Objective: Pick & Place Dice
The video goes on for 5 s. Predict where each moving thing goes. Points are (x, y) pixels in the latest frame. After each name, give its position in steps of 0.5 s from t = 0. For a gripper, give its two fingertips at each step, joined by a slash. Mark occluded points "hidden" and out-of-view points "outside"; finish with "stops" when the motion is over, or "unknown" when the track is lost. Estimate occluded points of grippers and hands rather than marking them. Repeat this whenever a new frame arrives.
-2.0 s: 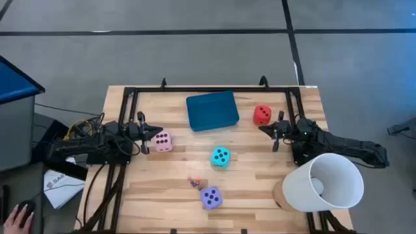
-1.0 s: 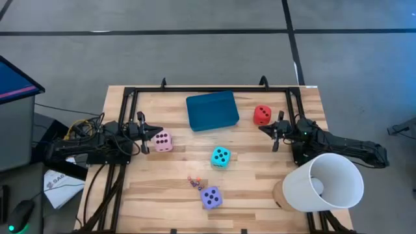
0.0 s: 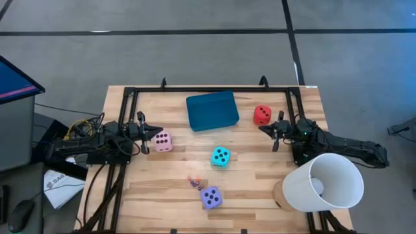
robot's right gripper: (259, 128)/(259, 128) (259, 128)/(259, 128) (259, 127)/(259, 127) (259, 127)/(259, 127) (259, 127)/(259, 127) (259, 127)/(259, 127) (259, 126)/(259, 126) (262, 121)/(262, 121) (261, 122)/(261, 122) (261, 121)/(261, 121) (263, 115)/(263, 115)

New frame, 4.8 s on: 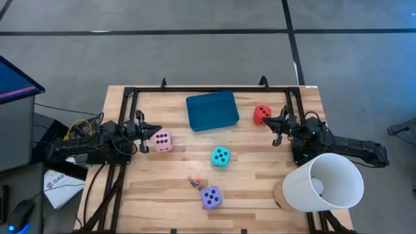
robot's left gripper: (162, 127)/(162, 127) (166, 125)/(166, 126) (170, 120)/(170, 121) stops
robot's right gripper: (262, 118)/(262, 118) (264, 114)/(264, 114) (264, 112)/(264, 112) (265, 107)/(265, 107) (262, 110)/(262, 110) (262, 114)/(262, 114) (264, 115)/(264, 115) (268, 111)/(268, 111) (275, 117)/(275, 117) (273, 115)/(273, 115) (267, 113)/(267, 113)

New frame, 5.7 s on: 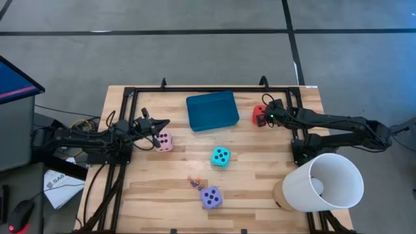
robot's right gripper: (267, 113)/(267, 113) (264, 113)/(267, 112) (261, 113)/(270, 111) (261, 113)/(269, 110) (260, 112)/(269, 110) stops

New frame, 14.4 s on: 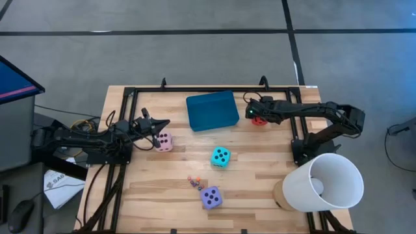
red die: (259, 116) (259, 116) (259, 116) (258, 113) (249, 102) (238, 93) (227, 95) (221, 100) stops
robot's right gripper: (253, 113)/(268, 114) (253, 113)/(268, 114) (253, 113)/(268, 113) (253, 113)/(267, 112) (246, 100)/(260, 97) (234, 91)/(248, 88) (227, 94)/(240, 90) (214, 103)/(227, 98) (217, 103)/(230, 97) stops

